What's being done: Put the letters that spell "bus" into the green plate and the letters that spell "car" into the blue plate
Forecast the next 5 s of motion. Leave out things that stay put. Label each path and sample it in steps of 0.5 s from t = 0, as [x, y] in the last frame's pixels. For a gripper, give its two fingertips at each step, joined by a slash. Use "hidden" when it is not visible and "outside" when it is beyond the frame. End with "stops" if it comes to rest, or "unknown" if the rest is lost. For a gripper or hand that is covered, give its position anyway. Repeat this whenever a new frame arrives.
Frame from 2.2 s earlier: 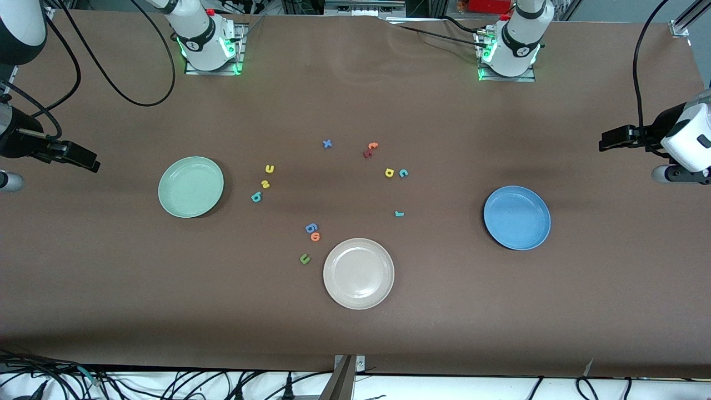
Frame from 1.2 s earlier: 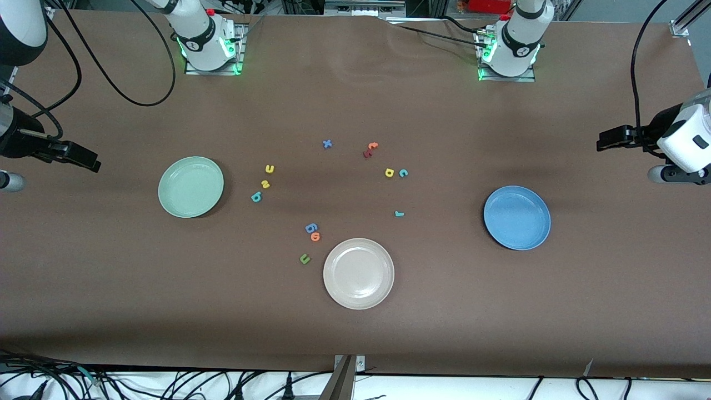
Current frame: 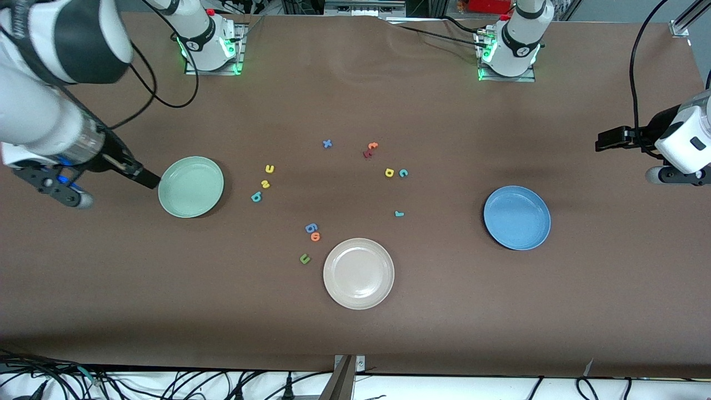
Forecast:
robot's left gripper: [596, 146]/[637, 146] [577, 150]/[617, 151] [508, 166]/[545, 166] [448, 189]/[480, 183] [402, 202]/[430, 192] [392, 193]/[418, 184] [393, 181]/[419, 173] [397, 176]/[422, 169] [396, 173]/[418, 168] [398, 173]/[414, 169] [400, 172]/[411, 169]
robot's right gripper: [124, 162]/[157, 183] [199, 172]/[224, 197] [228, 161]/[258, 173] [237, 160]/[267, 161] [252, 168]/[280, 168] [256, 170]/[277, 170] [257, 169]/[278, 170] [263, 171]/[278, 172] [267, 171]/[274, 172] [236, 161]/[244, 162] [176, 163]/[184, 164]

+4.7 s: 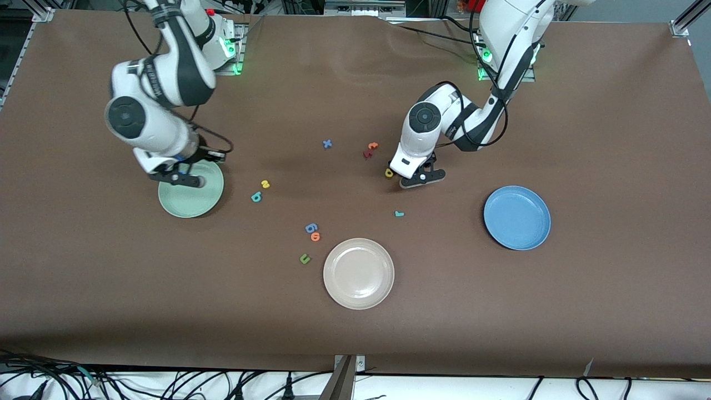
robot's left gripper: [399, 172]/[413, 169] [401, 172]/[410, 170] [402, 172]/[410, 170] [408, 171]/[416, 168] [442, 182]/[451, 180] [495, 197]/[505, 197] [500, 206]/[516, 208] [456, 200]/[486, 200] [404, 188]/[433, 184] [381, 179]/[408, 171] [376, 173]/[401, 165]
robot's right gripper: [208, 160]/[216, 161] [167, 168]/[176, 169] [165, 179]/[173, 179] [173, 181]/[181, 182] [165, 182]/[187, 183] [166, 179]/[194, 182] [216, 178]/[242, 190] [252, 179]/[273, 197] [256, 175]/[274, 194] [260, 177]/[273, 191] [263, 181]/[271, 189]

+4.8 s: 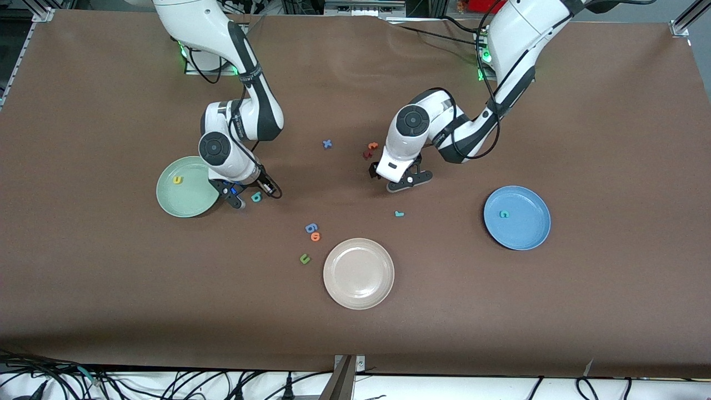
robot's left gripper: [377, 175]/[403, 167] [377, 171]/[397, 164] [377, 171]/[395, 165] [377, 172]/[393, 166] [378, 171]/[392, 166] [380, 171]/[390, 167] [381, 170]/[389, 168] [381, 171]/[389, 168] [406, 175]/[414, 172] [458, 183]/[467, 182] [506, 195]/[516, 195]
robot's right gripper: [261, 179]/[272, 190] [264, 182]/[269, 187] [253, 177]/[259, 183] [203, 172]/[210, 176] [193, 172]/[200, 176] [186, 173]/[194, 176] [180, 172]/[203, 182] [192, 183]/[218, 195] [224, 181]/[245, 199] [241, 185]/[257, 205] [249, 185]/[264, 205]

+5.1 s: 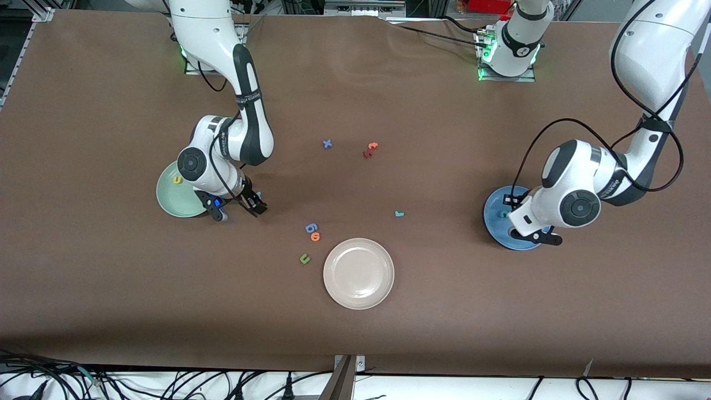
teal letter b: [257, 197] [257, 197] [254, 196] [232, 187] [209, 178] hidden hidden [206, 182] stops
robot's left gripper: [511, 198]/[521, 200] [491, 202]/[521, 206] [435, 210]/[464, 209] [400, 218]/[429, 218] [394, 218]/[422, 218] [391, 215]/[417, 215] [391, 213]/[409, 213] [393, 214]/[405, 213] [394, 214]/[403, 213] [395, 215]/[404, 214] [429, 222]/[438, 222]
robot's right gripper: [249, 186]/[263, 206] [253, 193]/[260, 202] [254, 193]/[259, 201] [232, 186]/[237, 193] [202, 176]/[209, 181] [198, 180]/[204, 184] [192, 178]/[209, 189] [168, 168]/[194, 184] [151, 149]/[184, 162] [123, 142]/[161, 151] [99, 141]/[137, 149]

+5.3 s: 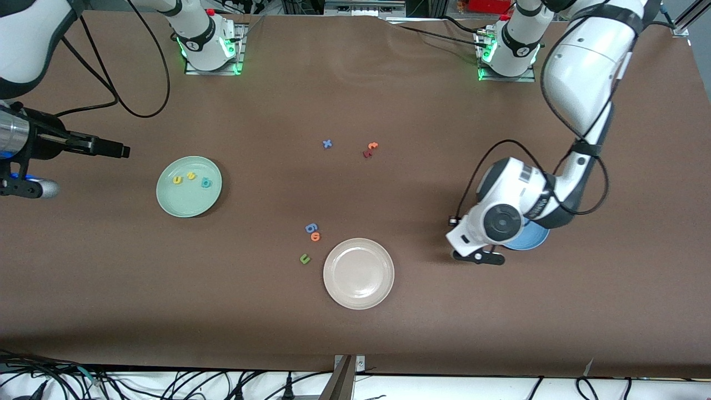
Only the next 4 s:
robot's left gripper: [463, 221]/[472, 222] [502, 214]/[511, 216] [514, 207]/[527, 215] [524, 204]/[552, 220] [563, 181]/[599, 193] [605, 157]/[650, 157] [624, 151]/[670, 149] [610, 152]/[655, 150] [610, 153]/[655, 151]
robot's right gripper: [90, 145]/[128, 152] [77, 155]/[114, 161] [71, 161]/[107, 165] [58, 147]/[100, 150] stops

